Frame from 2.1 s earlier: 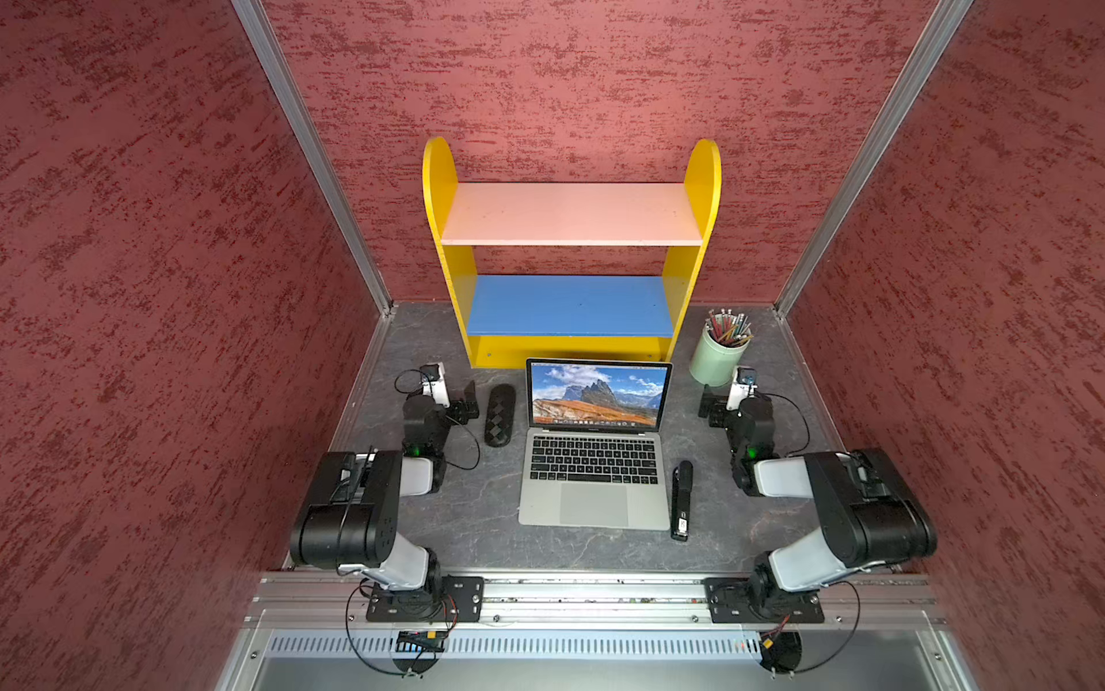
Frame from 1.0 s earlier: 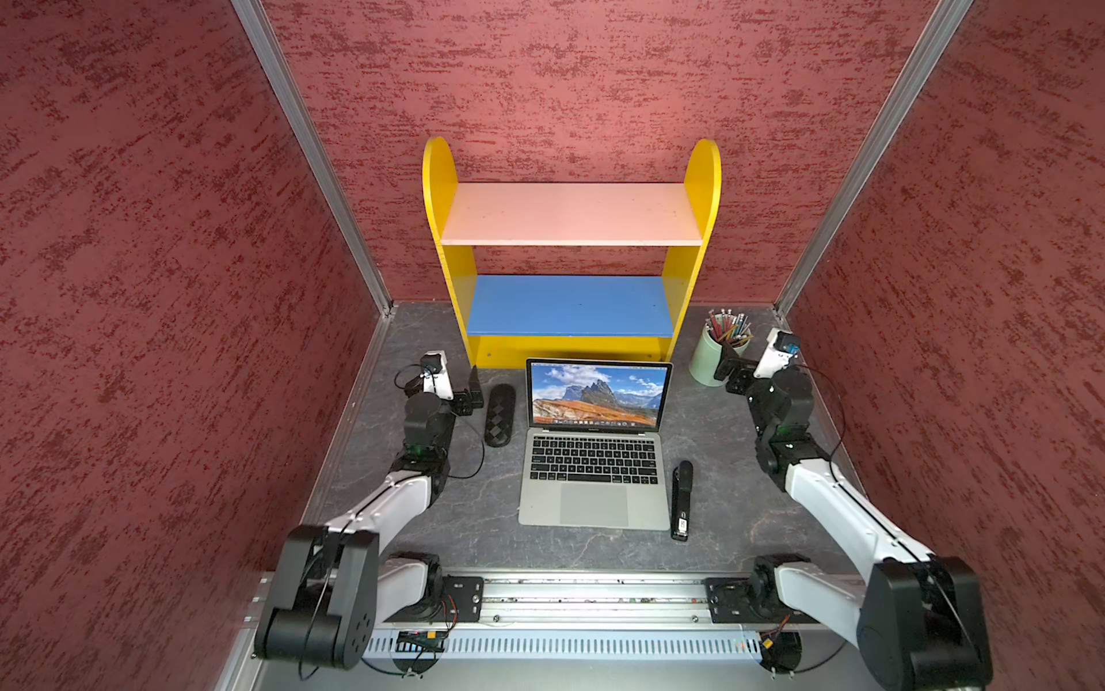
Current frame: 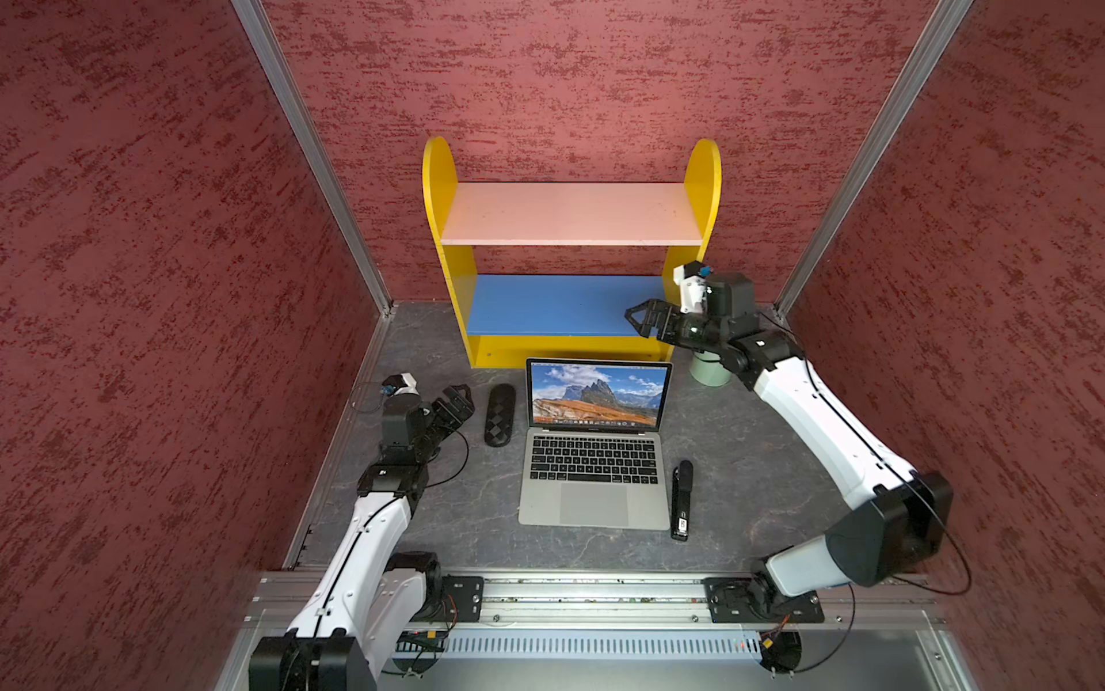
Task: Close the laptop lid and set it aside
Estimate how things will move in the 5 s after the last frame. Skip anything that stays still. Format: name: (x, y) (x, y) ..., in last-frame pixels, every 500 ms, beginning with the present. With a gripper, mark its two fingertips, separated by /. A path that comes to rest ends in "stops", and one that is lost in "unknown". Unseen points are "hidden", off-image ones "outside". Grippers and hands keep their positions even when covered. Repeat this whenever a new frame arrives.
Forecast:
silver laptop: (596, 444) (596, 444) (596, 446) (596, 450) (596, 454) (596, 458) (596, 464) (596, 469) stops
robot's right gripper: (627, 314)/(658, 323) (574, 336)/(608, 341) (565, 353)/(600, 356) (560, 368)/(595, 368) (558, 378)/(593, 375) (558, 388)/(593, 385) (559, 399)/(594, 396) (559, 409)/(594, 405) (556, 420)/(591, 416) (554, 436)/(590, 432) (555, 442)/(590, 437)

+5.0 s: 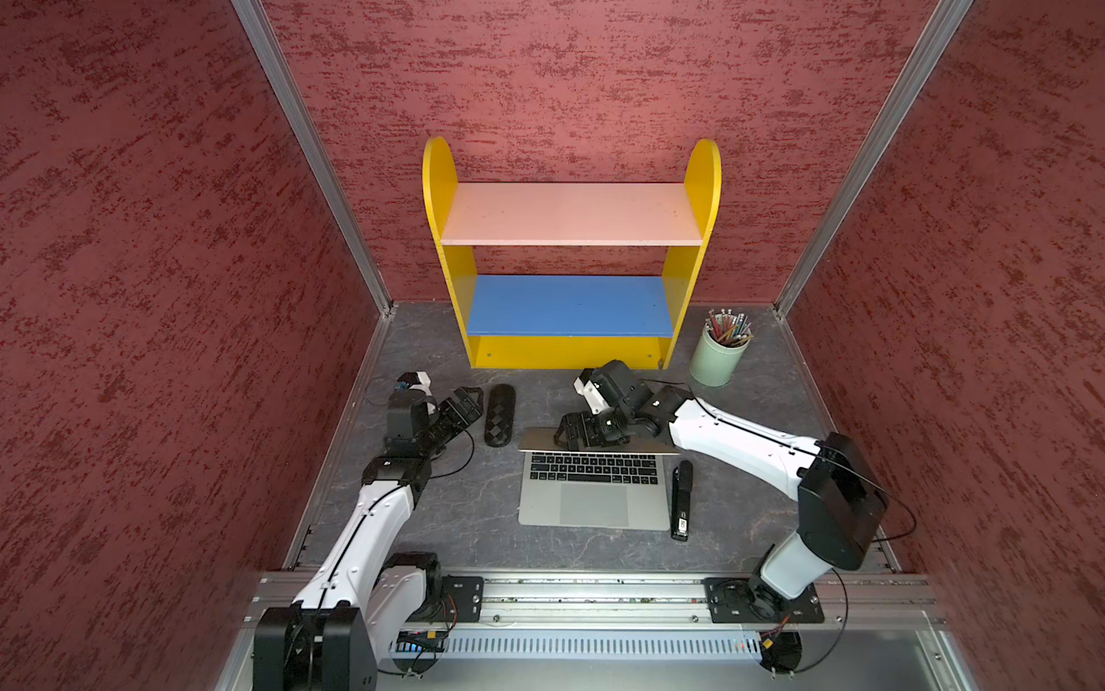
robot's left gripper: (453, 414)/(481, 391) (453, 414)/(481, 391) (453, 414)/(482, 391) (453, 414)/(482, 391) (454, 414)/(482, 391) (455, 414)/(483, 392) (460, 414)/(488, 393) (501, 428)/(534, 416) (515, 452)/(552, 446) (514, 469)/(551, 463) (514, 481)/(551, 474)
robot's right gripper: (555, 442)/(590, 437) (555, 446)/(590, 441) (557, 450)/(592, 445) (561, 458)/(596, 453) (564, 464)/(599, 459) (565, 476)/(600, 472) (566, 484)/(602, 479) (591, 478)/(630, 475) (622, 490)/(664, 491) (629, 493)/(671, 496) (631, 499)/(672, 504)

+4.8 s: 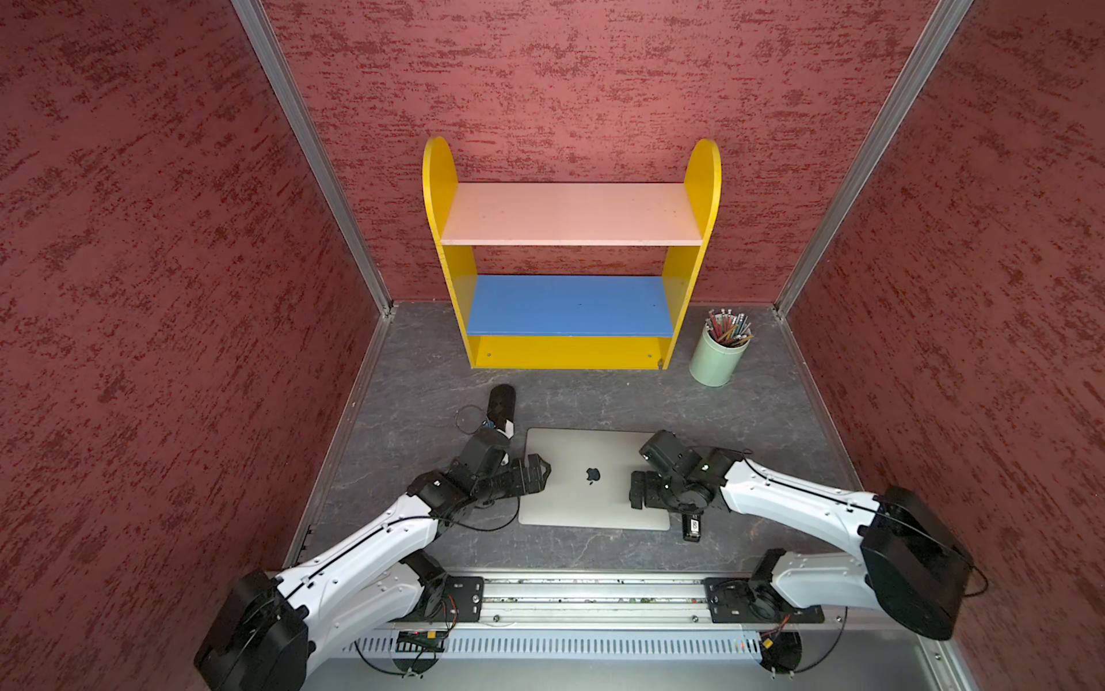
silver laptop: (594, 479) (594, 479) (594, 479) (592, 475) (588, 472) (581, 471) (578, 468) (578, 463) (580, 461) (576, 458) (575, 454)
robot's left gripper: (512, 476)/(549, 470) (514, 493)/(552, 487) (520, 498)/(557, 491) (521, 492)/(556, 485) (518, 493)/(547, 485) (526, 503)/(547, 491) (533, 496)/(547, 485) (536, 490)/(546, 479) (535, 487)/(545, 474) stops
robot's right gripper: (631, 497)/(673, 501) (628, 496)/(669, 502) (626, 493)/(665, 500) (623, 488)/(661, 496) (618, 483)/(655, 492) (611, 485)/(643, 497) (612, 482)/(644, 496) (615, 479)/(646, 493) (616, 477)/(646, 493) (617, 472)/(643, 487) (622, 465)/(645, 481)

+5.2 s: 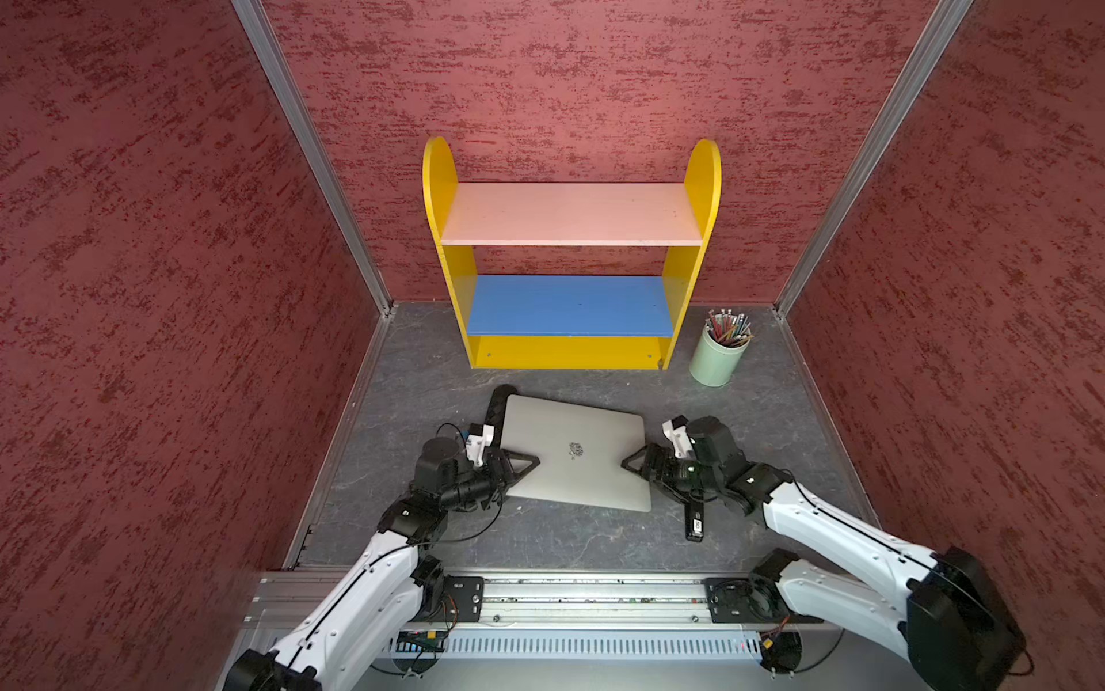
silver laptop: (575, 453) (574, 444) (572, 435) (575, 426) (579, 420) (584, 419) (587, 411) (586, 385) (585, 361) (582, 336) (579, 317)
robot's left gripper: (531, 475)/(539, 462) (527, 466)/(534, 451) (527, 451)/(532, 436) (527, 448)/(531, 433) (527, 448)/(530, 432) (525, 448)/(529, 433) (526, 444)/(528, 437) (523, 413)/(525, 408) (521, 386)/(522, 381) (517, 359)/(518, 354) (513, 342)/(514, 337)
robot's right gripper: (622, 464)/(646, 482) (628, 453)/(650, 472) (624, 456)/(643, 476) (624, 449)/(630, 460) (632, 442)/(633, 446) (641, 441)/(642, 444) (645, 435)/(646, 439) (646, 411)/(646, 414) (645, 388)/(645, 392) (643, 363)/(643, 368) (639, 344)/(639, 349)

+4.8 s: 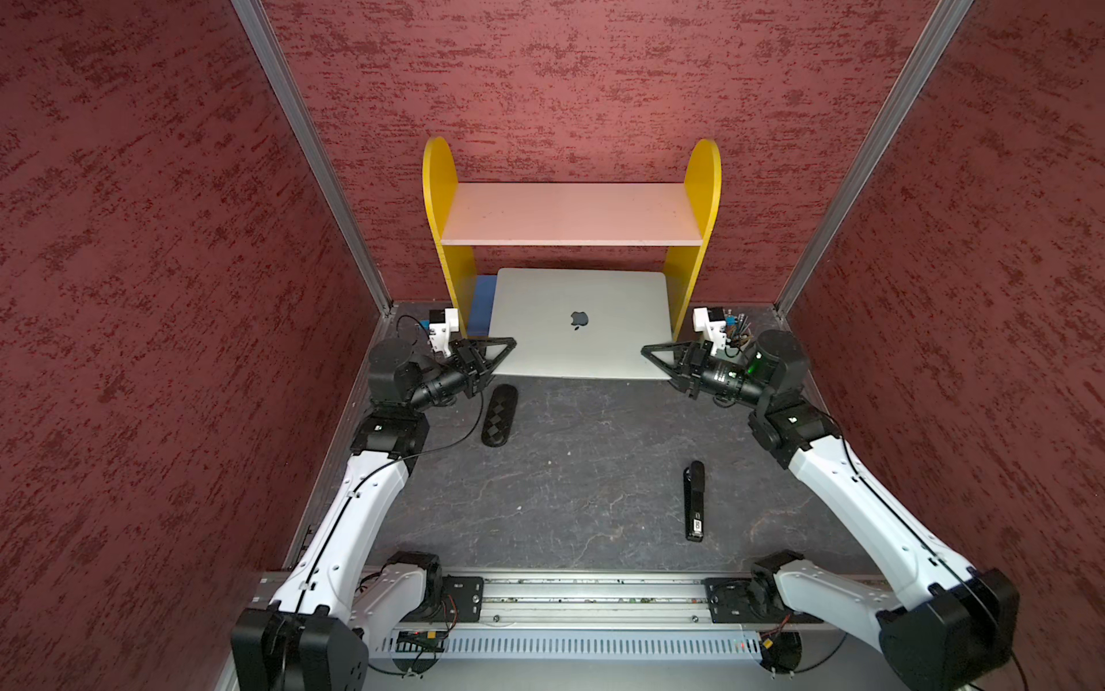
silver laptop: (580, 323) (577, 308) (575, 291) (572, 271) (571, 256) (570, 242) (571, 229) (582, 225) (582, 226) (581, 226) (573, 223)
robot's left gripper: (515, 348)/(516, 343) (511, 332)/(512, 327) (510, 316)/(511, 310) (508, 292)/(509, 286) (508, 275)/(509, 268) (510, 261)/(511, 254) (510, 244)/(511, 238) (519, 241)/(521, 235) (519, 242)/(520, 236) (514, 241)/(514, 234) (508, 241)/(509, 231)
robot's right gripper: (641, 352)/(641, 356) (637, 336)/(637, 341) (637, 320)/(638, 325) (631, 296)/(632, 301) (628, 279)/(630, 285) (628, 264)/(629, 271) (626, 254)/(628, 263) (627, 249)/(631, 263) (627, 247)/(632, 263) (634, 250)/(638, 262) (638, 249)/(641, 258)

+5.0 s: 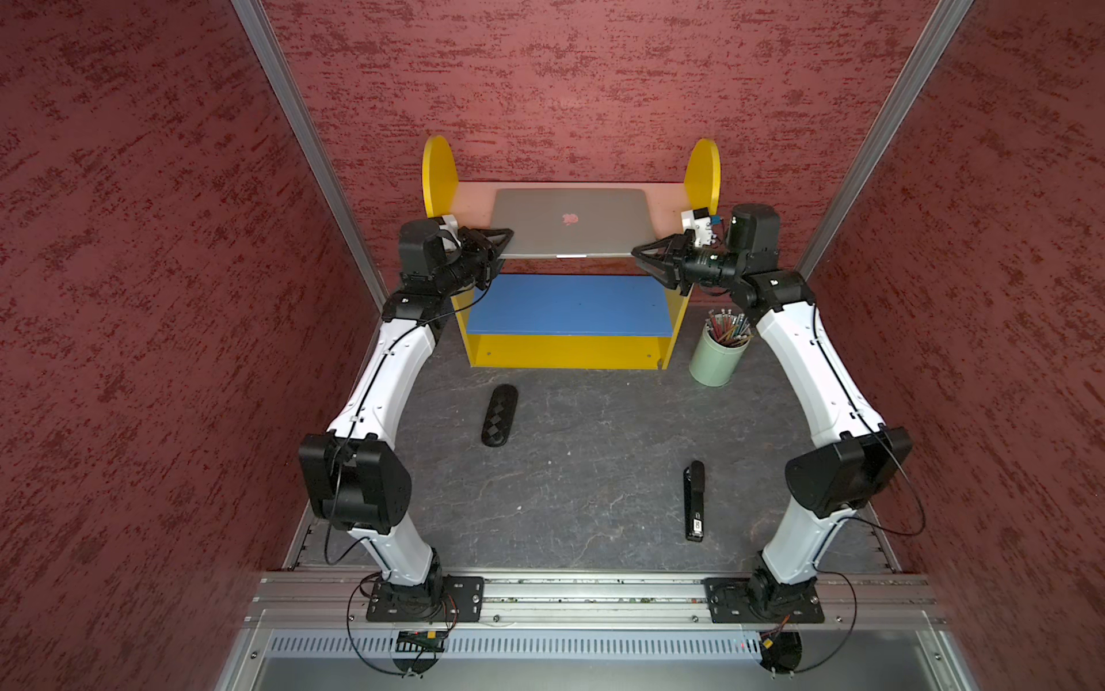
robot's left gripper: (508, 241)/(509, 231) (506, 246)/(514, 218) (499, 254)/(512, 226) (500, 267)/(511, 247) (507, 269)/(513, 259) (519, 269)/(521, 267) (523, 262)/(525, 260) (522, 251)/(524, 248) stops
robot's right gripper: (638, 249)/(641, 258) (639, 243)/(643, 257) (643, 242)/(648, 257) (649, 253)/(653, 266) (633, 259)/(636, 267) (618, 259)/(621, 265) (610, 254)/(613, 260) (606, 246)/(608, 253) (606, 239)/(609, 246) (612, 234)/(615, 241) (614, 240)/(619, 250)

